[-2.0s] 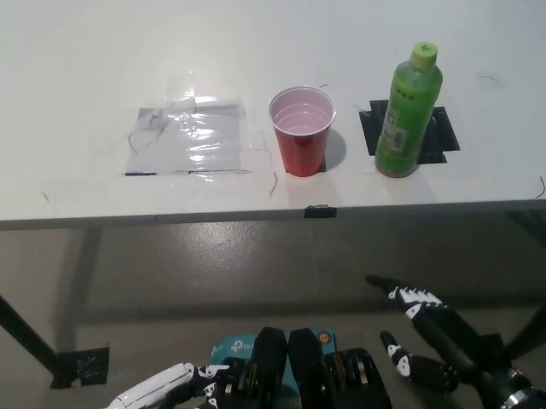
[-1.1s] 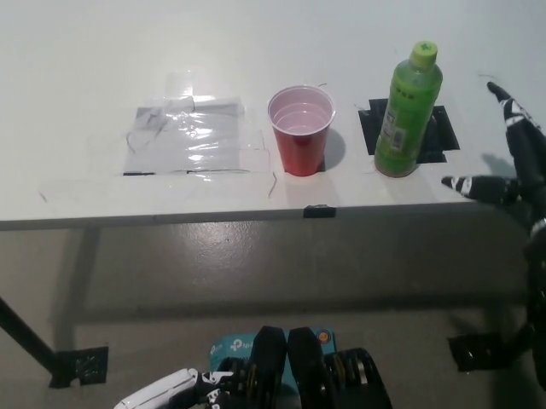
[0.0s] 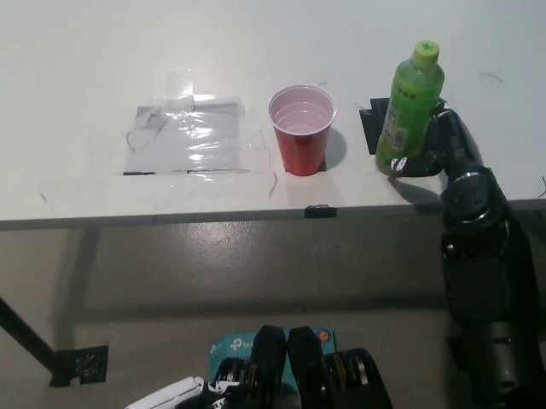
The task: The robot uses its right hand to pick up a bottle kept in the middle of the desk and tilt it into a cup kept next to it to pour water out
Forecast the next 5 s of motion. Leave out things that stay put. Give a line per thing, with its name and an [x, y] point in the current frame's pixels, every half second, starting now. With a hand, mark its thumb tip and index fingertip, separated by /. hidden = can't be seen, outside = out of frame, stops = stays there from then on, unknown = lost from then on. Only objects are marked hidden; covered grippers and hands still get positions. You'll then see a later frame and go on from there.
green tea bottle: [409, 113] [409, 112] [397, 106] [386, 91] [372, 110] [365, 115] [379, 104] [377, 103] [383, 90] [381, 50] [384, 53]
right robot hand: [384, 165]/[431, 96] [381, 153]/[421, 99] [369, 138]/[407, 82] [359, 115]/[396, 73] [356, 134]/[370, 88] [363, 136]/[356, 95] [381, 129]/[366, 87] [381, 126]/[365, 84] [392, 113]/[370, 71] [384, 79]/[373, 28] [393, 77]/[373, 30]
left robot hand: [232, 407]/[254, 385] [241, 407]/[264, 392] [246, 407]/[270, 396] [246, 407]/[270, 397] [246, 407]/[270, 398] [247, 407]/[270, 399] [247, 407]/[271, 400] [247, 407]/[271, 400] [247, 407]/[270, 403] stops

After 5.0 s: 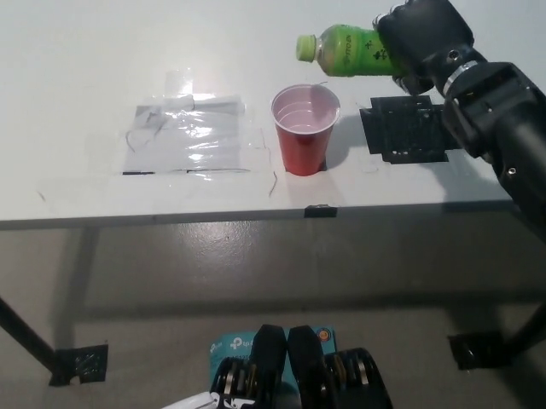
green tea bottle: [384, 53] [401, 36] [399, 42] [402, 65] [400, 67] [409, 62] [414, 61] [406, 74] [390, 127] [383, 125] [400, 109]
right robot hand: [393, 77]/[373, 30] [417, 53]/[391, 14] [411, 57]/[381, 24] [407, 79]/[375, 54] [405, 81]/[373, 55] [416, 75]/[385, 47] [421, 77]/[398, 40] [402, 101]/[407, 48] [363, 151]/[395, 104] [350, 141]/[396, 109] [364, 123]/[415, 90]
left robot hand: [246, 407]/[270, 406] [245, 407]/[269, 405] [244, 407]/[268, 403] [241, 407]/[265, 397] [242, 407]/[265, 395] [242, 407]/[266, 396] [242, 407]/[266, 401] [243, 407]/[267, 407] stops

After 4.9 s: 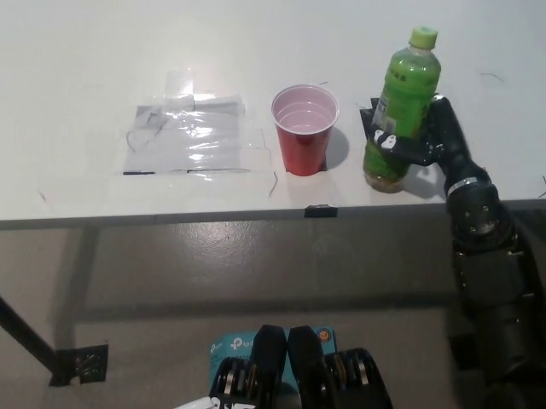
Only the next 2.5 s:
green tea bottle: [403, 112] [388, 96] [400, 87] [396, 94] [386, 105] [390, 101]
right robot hand: [366, 125]/[419, 93] [354, 115]/[402, 78] [364, 101]/[419, 74] [362, 108]/[413, 78] [360, 120]/[397, 59] [377, 125]/[403, 60]
left robot hand: [246, 407]/[270, 407] [244, 407]/[268, 407] [241, 407]/[265, 403] [240, 407]/[264, 396] [239, 407]/[263, 392] [238, 407]/[262, 391]

